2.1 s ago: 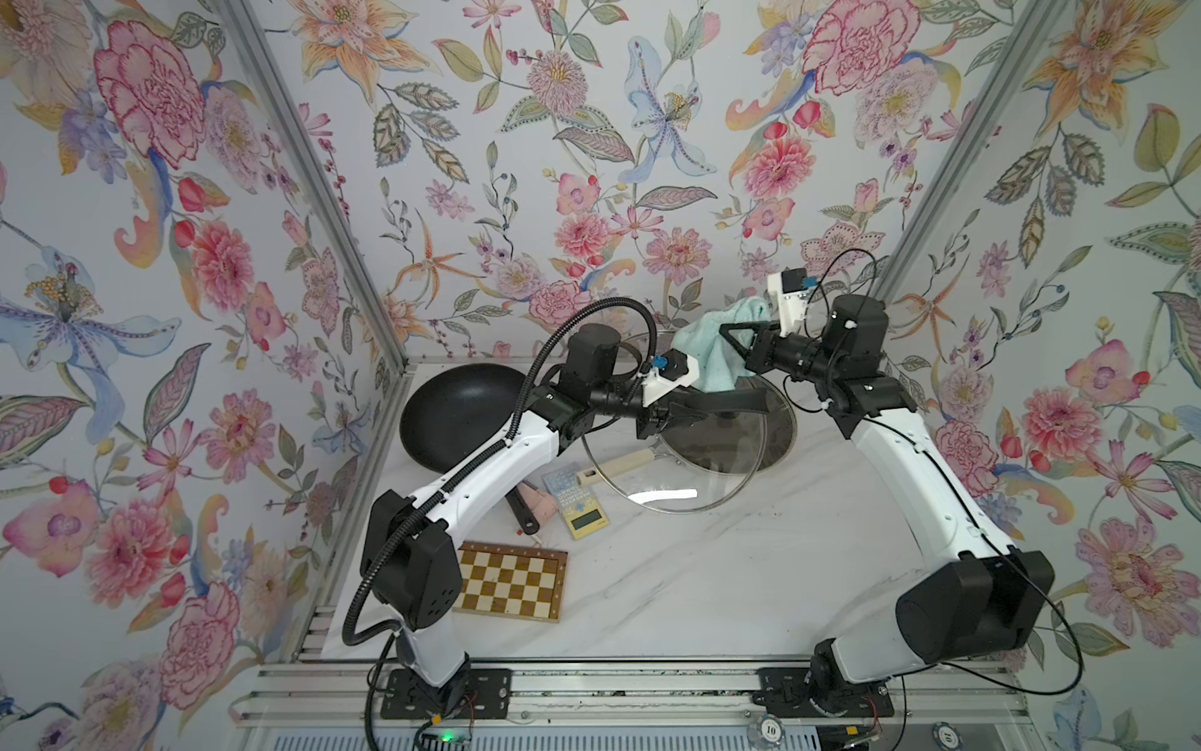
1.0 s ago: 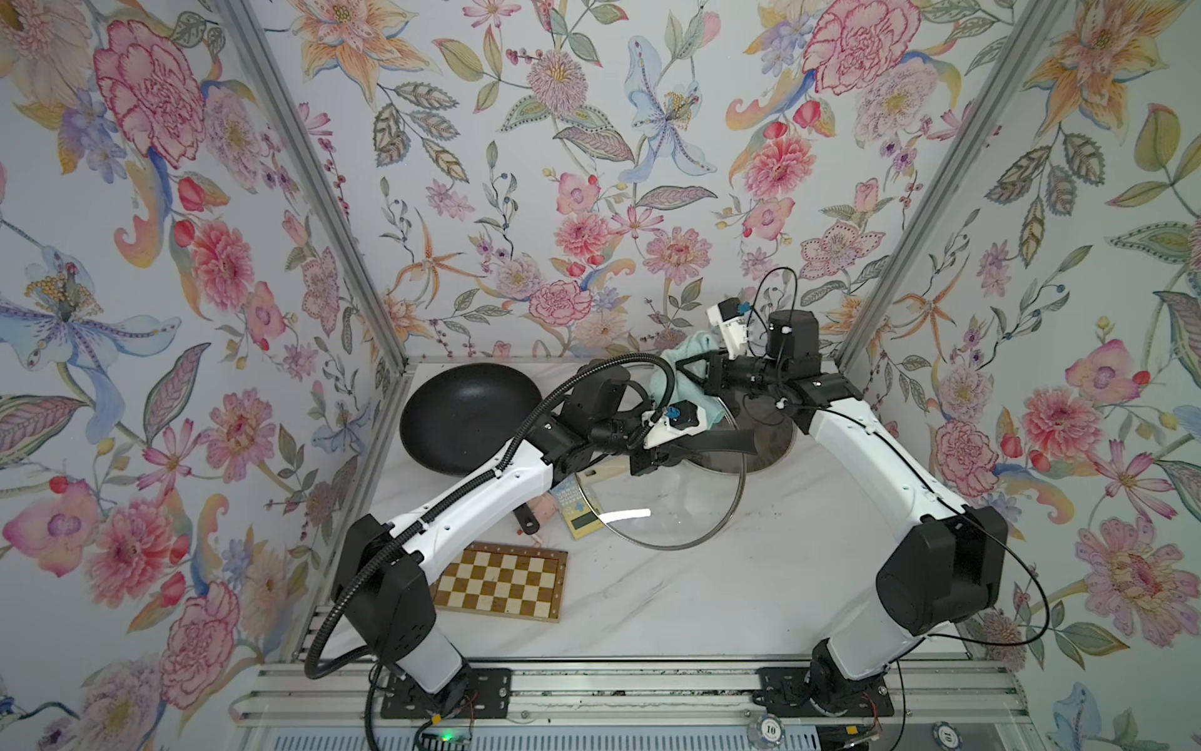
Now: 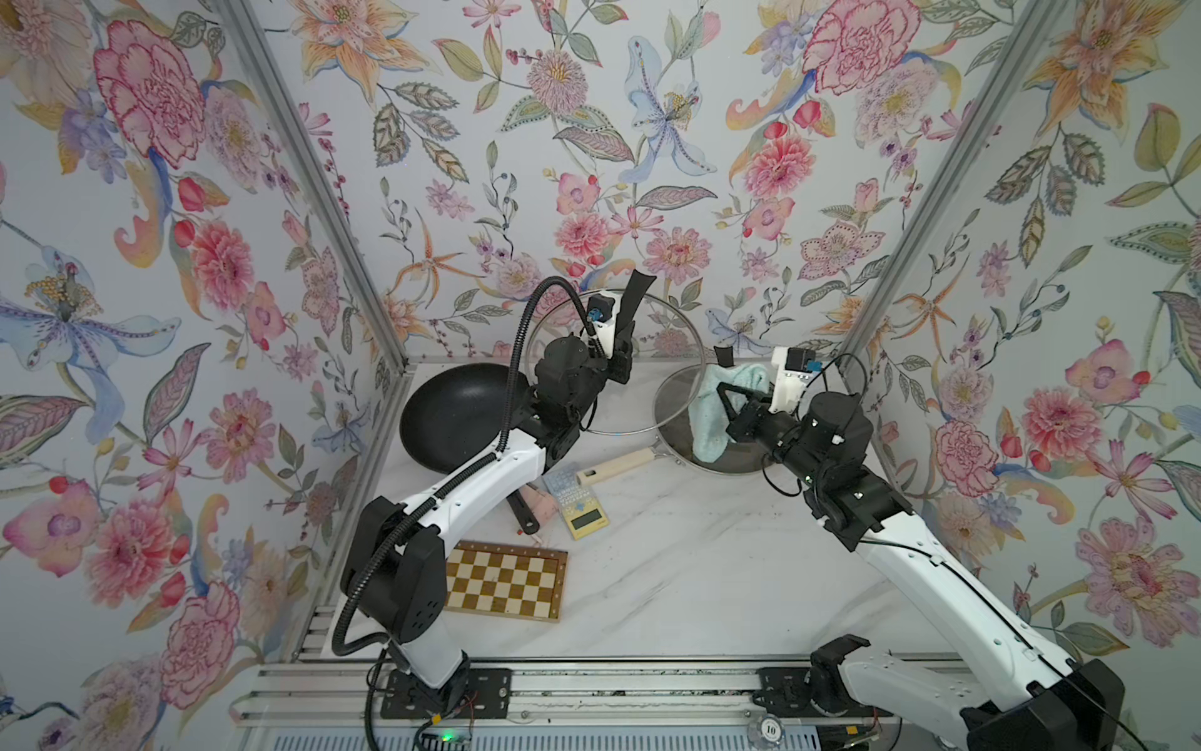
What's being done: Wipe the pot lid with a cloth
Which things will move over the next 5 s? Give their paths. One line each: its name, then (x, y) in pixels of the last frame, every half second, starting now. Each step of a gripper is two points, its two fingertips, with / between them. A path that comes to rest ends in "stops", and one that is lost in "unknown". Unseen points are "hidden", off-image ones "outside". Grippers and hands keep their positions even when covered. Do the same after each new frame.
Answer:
glass pot lid with black handle: (619, 362) (610, 362) (578, 358) (552, 340) (540, 335) (510, 346) (489, 362) (482, 384) (476, 403) (474, 409) (473, 414)
mint green cloth: (723, 407) (647, 379) (623, 378) (597, 382) (604, 388) (696, 394) (762, 400) (791, 406) (812, 411) (799, 409) (791, 406)
robot's left gripper: (617, 317)/(634, 323) (607, 320)/(625, 322) (563, 321)/(582, 319) (522, 308)/(540, 302) (536, 303)/(555, 299) (546, 317)/(565, 321) (482, 331)/(499, 330) (466, 368)/(481, 365) (464, 375)/(479, 371) (460, 383)/(474, 379) (455, 390)/(469, 385)
robot's right gripper: (721, 386)/(723, 387) (639, 357)/(642, 356) (610, 361)/(613, 361) (582, 369)/(584, 369) (568, 379)/(570, 378) (687, 388)/(690, 387) (841, 372)/(845, 373) (863, 393)/(867, 394) (833, 390)/(837, 391) (817, 388)/(821, 389) (806, 381)/(810, 382)

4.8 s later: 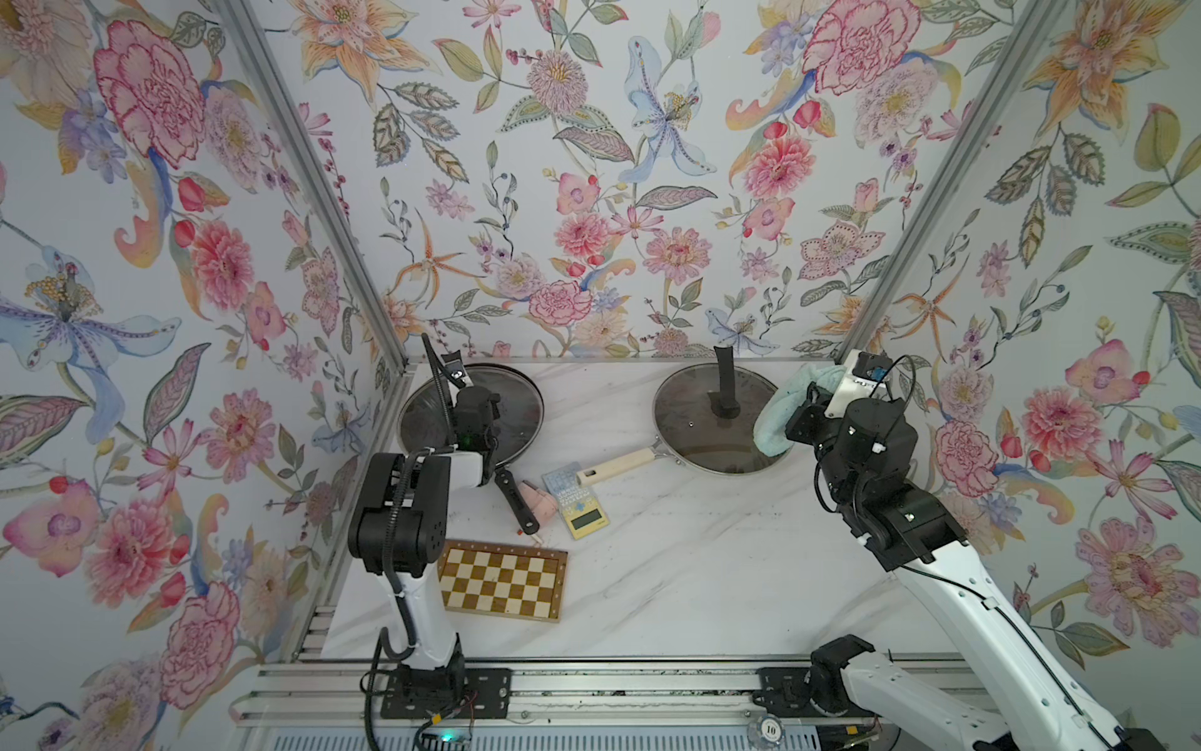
mint green cloth: (792, 407) (789, 404) (786, 400) (783, 396) (777, 400) (723, 433) (693, 452) (681, 460) (673, 519) (672, 533) (672, 533)
robot's left gripper: (455, 390)/(469, 385) (457, 389)/(471, 383) (458, 389)/(472, 384) (454, 390)/(468, 385) (456, 391)/(471, 386) (473, 351)/(520, 348) (640, 409)/(671, 435) (661, 424)/(677, 437) (620, 436)/(652, 453) (520, 398)/(575, 410) (399, 490)/(452, 477)
robot's right gripper: (811, 386)/(815, 387) (806, 374)/(810, 375) (806, 372)/(810, 373) (799, 373)/(803, 374) (803, 376)/(807, 377) (721, 413)/(732, 413) (677, 425)/(691, 429) (681, 427)/(696, 431) (753, 401)/(778, 412) (818, 420)/(867, 442) (798, 467)/(848, 482)

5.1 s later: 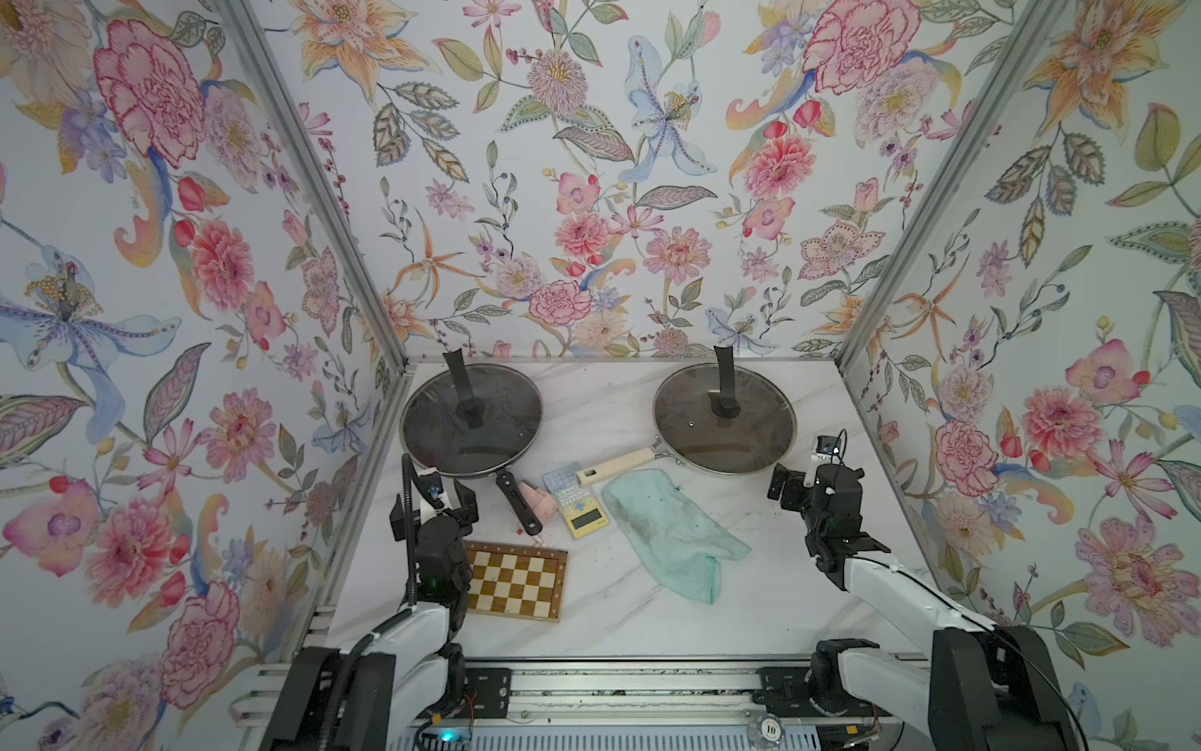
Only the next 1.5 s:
robot's left gripper: (401, 497)/(453, 483) (418, 485)/(468, 476) (421, 464)/(471, 456) (421, 464)/(471, 456)

